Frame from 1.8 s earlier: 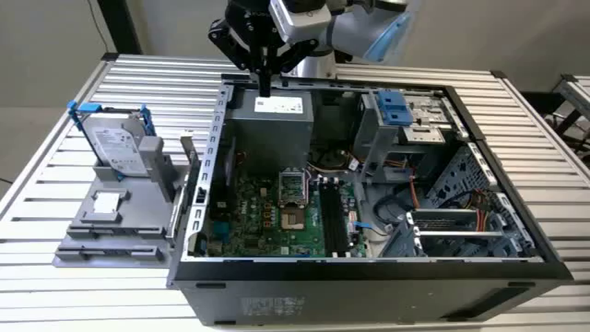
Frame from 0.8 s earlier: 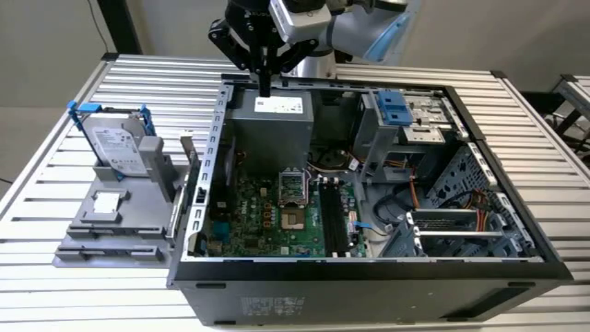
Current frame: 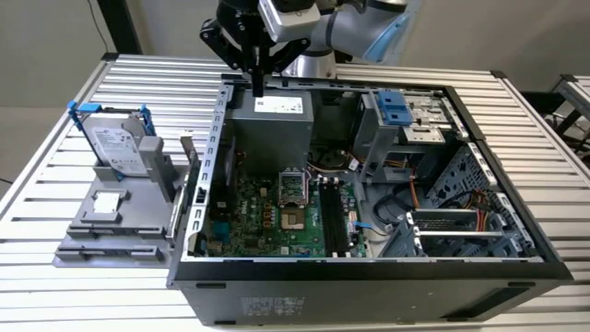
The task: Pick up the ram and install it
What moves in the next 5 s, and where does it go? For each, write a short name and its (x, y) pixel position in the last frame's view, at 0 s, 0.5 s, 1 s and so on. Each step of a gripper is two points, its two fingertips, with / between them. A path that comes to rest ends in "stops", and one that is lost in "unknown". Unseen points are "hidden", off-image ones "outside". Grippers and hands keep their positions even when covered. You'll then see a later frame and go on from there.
gripper: (262, 92)/(262, 92) (255, 92)/(255, 92) (249, 92)/(249, 92) (242, 92)/(242, 92) (234, 91)/(234, 91) (223, 91)/(223, 91) (213, 91)/(213, 91) (204, 90)/(204, 90) (199, 90)/(199, 90) (190, 90)/(190, 90) (182, 90)/(182, 90)

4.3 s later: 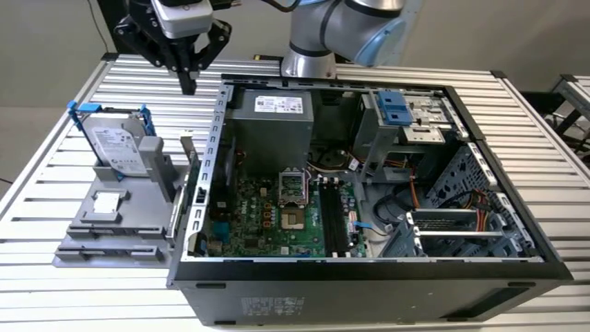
gripper: (194, 90)/(194, 90) (185, 90)/(185, 90) (177, 89)/(177, 89) (168, 89)/(168, 89) (159, 89)/(159, 89) (150, 89)/(150, 89) (139, 88)/(139, 88) (127, 88)/(127, 88) (115, 87)/(115, 87) (103, 87)/(103, 87) (92, 87)/(92, 87)

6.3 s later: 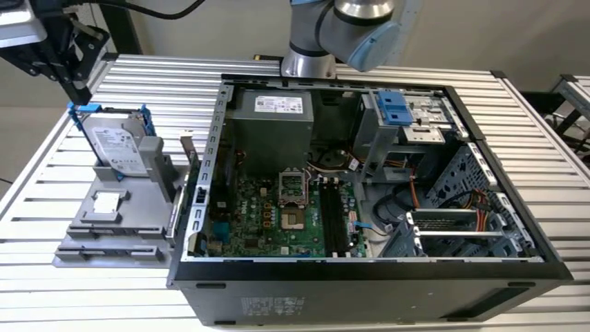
gripper: (85, 98)/(85, 98) (82, 103)/(82, 103) (79, 108)/(79, 108) (77, 113)/(77, 113) (75, 117)/(75, 117) (73, 121)/(73, 121) (70, 124)/(70, 124) (67, 129)/(67, 129) (64, 134)/(64, 134) (60, 141)/(60, 141) (55, 148)/(55, 148)

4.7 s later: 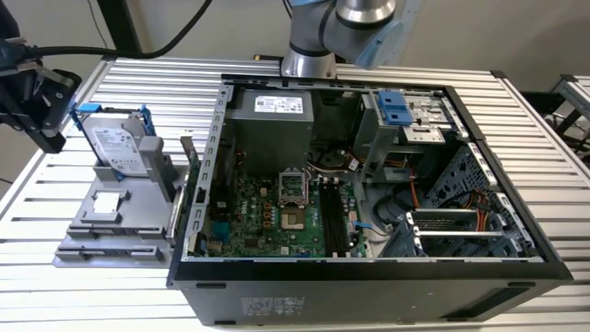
gripper: (58, 144)/(58, 144) (54, 151)/(54, 151) (49, 157)/(49, 157) stops

